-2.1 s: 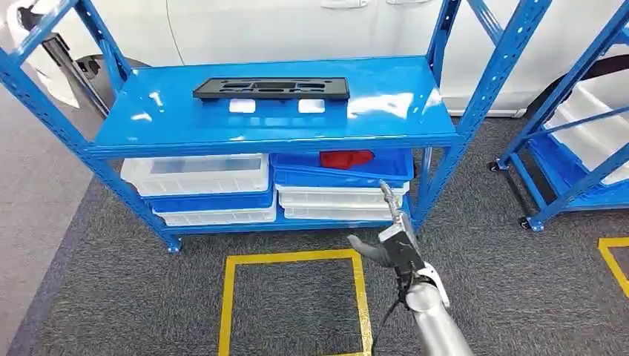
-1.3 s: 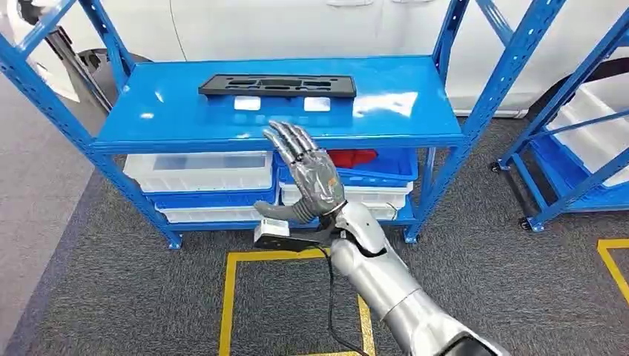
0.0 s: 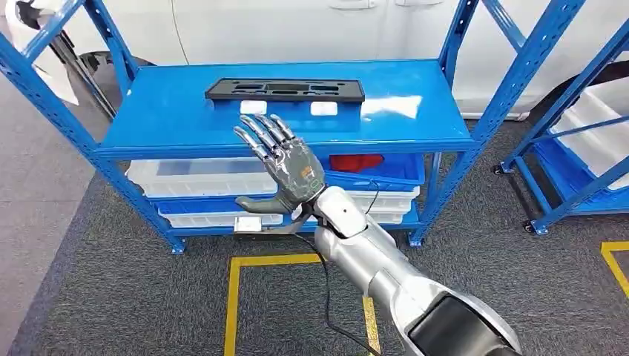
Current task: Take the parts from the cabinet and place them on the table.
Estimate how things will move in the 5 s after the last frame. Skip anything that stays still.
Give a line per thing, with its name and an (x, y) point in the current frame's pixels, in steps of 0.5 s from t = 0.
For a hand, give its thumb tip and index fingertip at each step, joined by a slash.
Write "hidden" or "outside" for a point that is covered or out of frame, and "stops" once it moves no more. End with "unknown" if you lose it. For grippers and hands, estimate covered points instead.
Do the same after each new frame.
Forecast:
black license plate holder: (285, 89) (297, 91) (304, 98) (308, 105) (308, 110) (308, 114) (307, 118) (307, 121) (301, 131) (293, 143) (286, 155)
five-fingered robot hand: (237, 201)/(235, 129) (240, 197)/(241, 125) (244, 194)/(248, 122) (248, 190)/(255, 120) (254, 186)/(264, 119) (260, 184)/(270, 119) (265, 184)/(275, 121) (271, 183)/(280, 123) (260, 188)/(269, 124) (244, 194)/(255, 126) (229, 201)/(240, 128)

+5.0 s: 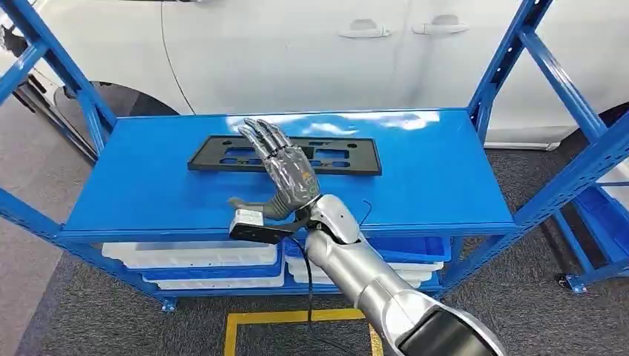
black license plate holder: (286, 155) (301, 167) (292, 179) (310, 184) (300, 190) (301, 188) (305, 185) (309, 182) (335, 144) (362, 106) (378, 113)
five-fingered robot hand: (229, 201)/(240, 128) (229, 203)/(208, 145) (239, 208)/(201, 182) (258, 220)/(222, 208) (271, 215)/(236, 199) (286, 208)/(259, 192) (302, 202)/(284, 185) (317, 196)/(309, 178) (325, 175)/(323, 157) (333, 155)/(337, 136) (335, 180)/(346, 159)

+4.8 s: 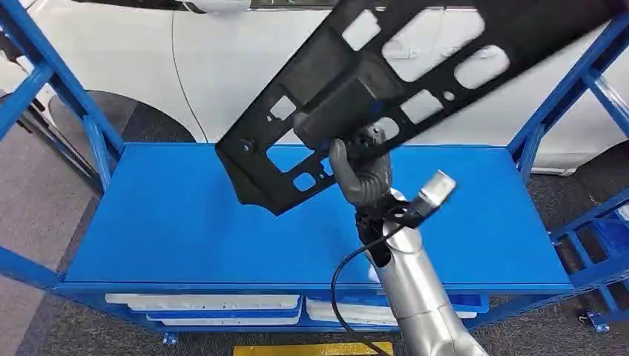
black license plate holder: (378, 84) (378, 157) (382, 184) (386, 199) (369, 202) (351, 197) (349, 204) (349, 203) (349, 204) (353, 206) (374, 205)
five-fingered robot hand: (337, 143)/(346, 123) (332, 235)/(346, 213) (331, 271)/(347, 244) (330, 293)/(347, 260) (324, 286)/(345, 255) (312, 278)/(338, 248) (314, 287)/(341, 256) (314, 288)/(341, 256) (316, 289)/(342, 258) (320, 292)/(345, 259) (334, 294)/(356, 259)

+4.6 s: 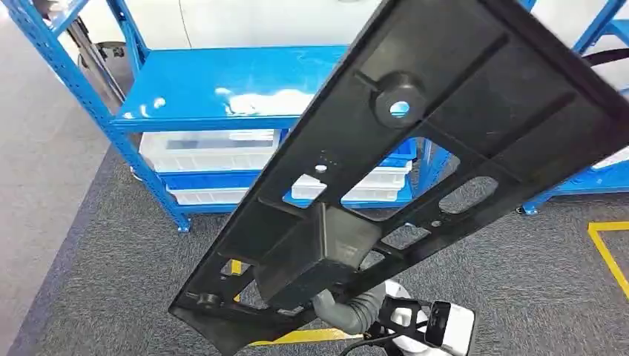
black license plate holder: (354, 207) (379, 205) (408, 196) (428, 186) (429, 183) (419, 192) (418, 197) (434, 189) (444, 182) (449, 173) (447, 165)
five-fingered robot hand: (321, 292)/(346, 259) (337, 294)/(359, 260) (354, 284)/(375, 254) (362, 271)/(385, 246) (361, 267)/(384, 243) (354, 275)/(376, 249) (358, 278)/(380, 252) (374, 272)/(396, 246) (377, 270)/(400, 242) (376, 263)/(400, 236) (372, 253)/(396, 228)

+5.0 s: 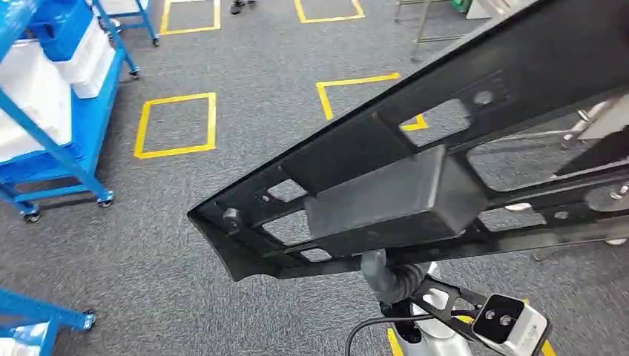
black license plate holder: (447, 165) (407, 173) (395, 167) (393, 162) (394, 156) (392, 155) (390, 156) (389, 159) (390, 161) (393, 165) (404, 171)
five-fingered robot hand: (372, 253)/(396, 228) (354, 254)/(377, 227) (348, 248)/(373, 222) (347, 242)/(372, 216) (346, 235)/(371, 210) (344, 234)/(369, 210) (343, 235)/(369, 211) (344, 238)/(370, 213) (345, 239)/(371, 215) (347, 244)/(372, 218) (354, 250)/(377, 223)

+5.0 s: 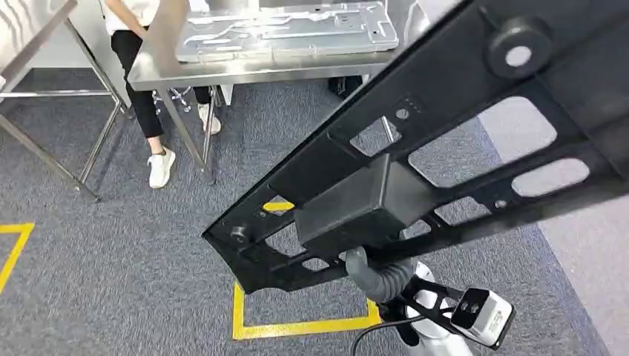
black license plate holder: (404, 171) (397, 180) (398, 175) (398, 170) (404, 164) (397, 165) (386, 167) (394, 175) (447, 77) (385, 51) (351, 130)
five-fingered robot hand: (354, 250)/(377, 223) (352, 258)/(375, 231) (351, 251)/(375, 225) (351, 245)/(375, 219) (353, 240)/(379, 215) (352, 243)/(377, 217) (346, 242)/(371, 217) (350, 251)/(376, 224) (425, 134)/(447, 107) (407, 77)/(414, 49) (358, 141)/(351, 124)

